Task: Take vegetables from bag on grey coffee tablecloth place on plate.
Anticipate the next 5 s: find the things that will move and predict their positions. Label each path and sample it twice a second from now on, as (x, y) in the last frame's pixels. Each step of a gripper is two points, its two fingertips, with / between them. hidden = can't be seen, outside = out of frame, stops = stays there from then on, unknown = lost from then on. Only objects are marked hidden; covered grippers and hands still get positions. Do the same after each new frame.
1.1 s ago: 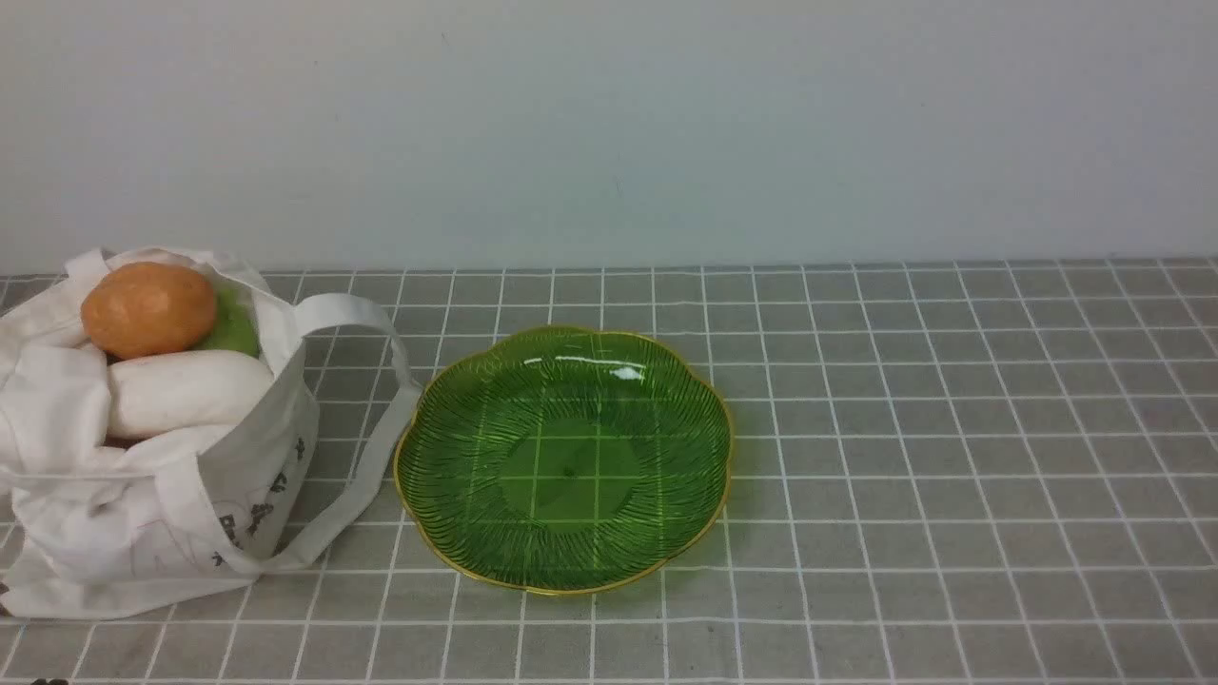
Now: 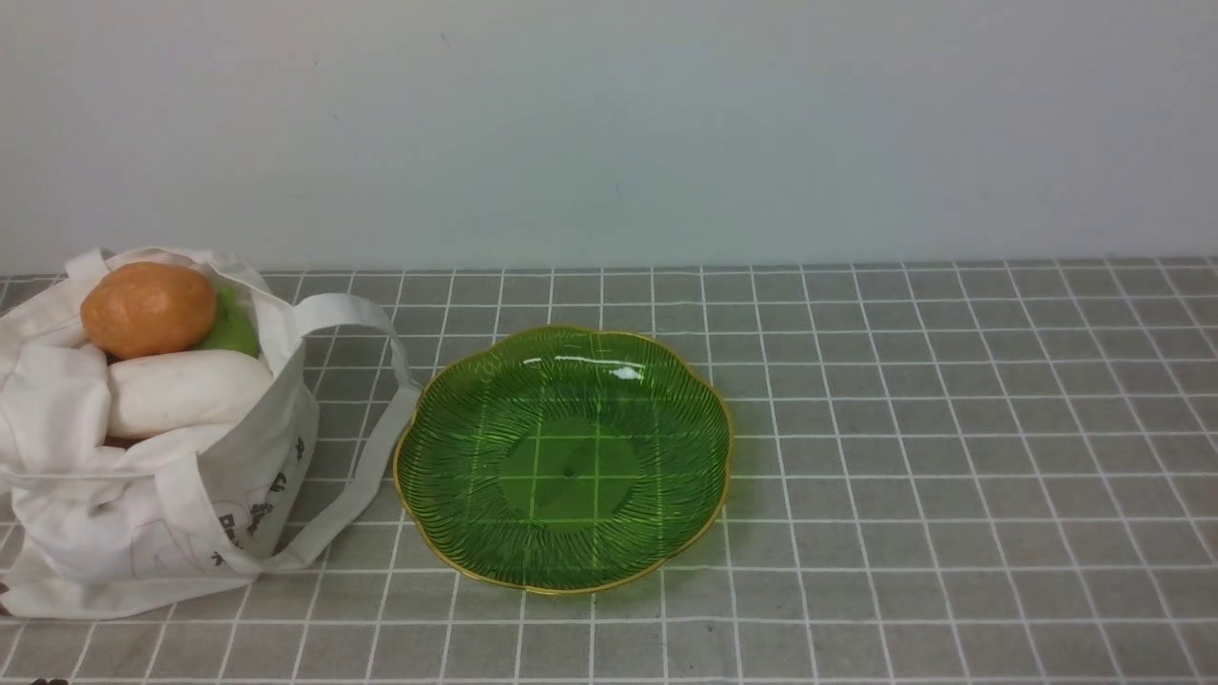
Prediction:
white radish with green leaves: (179, 394) (179, 394) (179, 394) (179, 394) (179, 394) (179, 394) (173, 377) (166, 358) (191, 344) (426, 353) (575, 417)
orange-brown potato: (148, 310) (148, 310) (148, 310) (148, 310) (148, 310) (148, 310) (147, 312) (145, 314) (143, 320) (147, 352) (148, 367)
robot's left gripper: outside (82, 663)/(82, 663) outside (3, 411)/(3, 411) (190, 391)/(190, 391) (208, 298)/(251, 345) (202, 340)/(246, 410) (206, 360)/(247, 414) (193, 264)/(259, 303) (414, 210)/(478, 247) (602, 365)/(650, 414)

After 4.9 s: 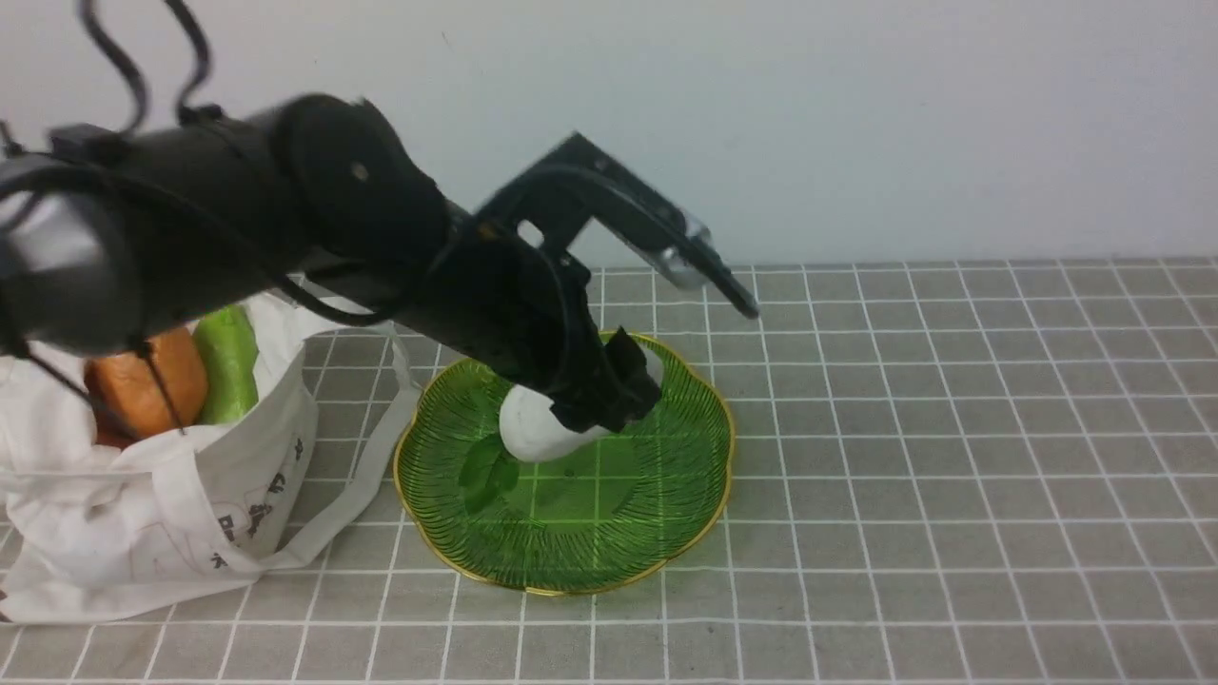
white radish with green leaves: (571, 409) (599, 470) (599, 485) stops
robot's left gripper: (598, 348)/(647, 397) (590, 382)/(660, 439) (556, 203)/(569, 212) (151, 178)/(151, 178) (70, 528)/(70, 528) (69, 544)/(69, 544) (1, 642)/(1, 642) outside stops

